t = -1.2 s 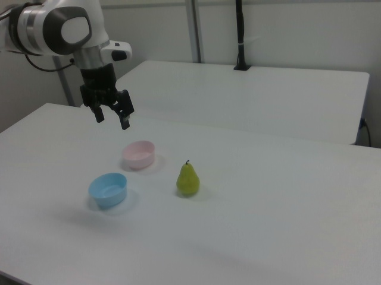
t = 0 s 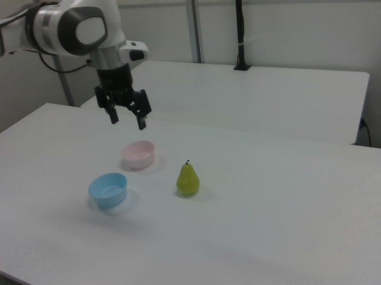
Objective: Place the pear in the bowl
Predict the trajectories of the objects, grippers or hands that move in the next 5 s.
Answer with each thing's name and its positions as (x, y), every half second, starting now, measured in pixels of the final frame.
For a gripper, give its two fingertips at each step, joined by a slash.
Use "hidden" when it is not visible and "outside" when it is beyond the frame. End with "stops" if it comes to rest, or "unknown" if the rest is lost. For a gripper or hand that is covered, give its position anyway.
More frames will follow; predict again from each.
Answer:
green pear: (188, 180) (188, 180) (188, 180) (189, 180) (190, 177) (189, 158) (183, 140) (151, 128) (139, 130) (135, 138) (136, 144)
gripper: (142, 128)/(117, 123) (173, 138)/(148, 133) (185, 156)/(161, 151) (197, 174)/(172, 171) (201, 184)/(182, 181) (202, 171)/(183, 169) (196, 145)/(177, 143) (158, 132)/(140, 131) (145, 134)/(129, 133) (143, 142)/(127, 141) (145, 150)/(129, 149)

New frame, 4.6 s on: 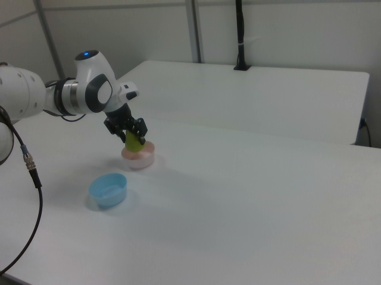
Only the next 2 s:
green pear: (134, 139) (136, 144) (138, 149) stops
gripper: (143, 143)/(127, 142) (145, 151)/(129, 149) (148, 151)/(128, 149) (150, 130)/(129, 128) (136, 114)/(114, 111)

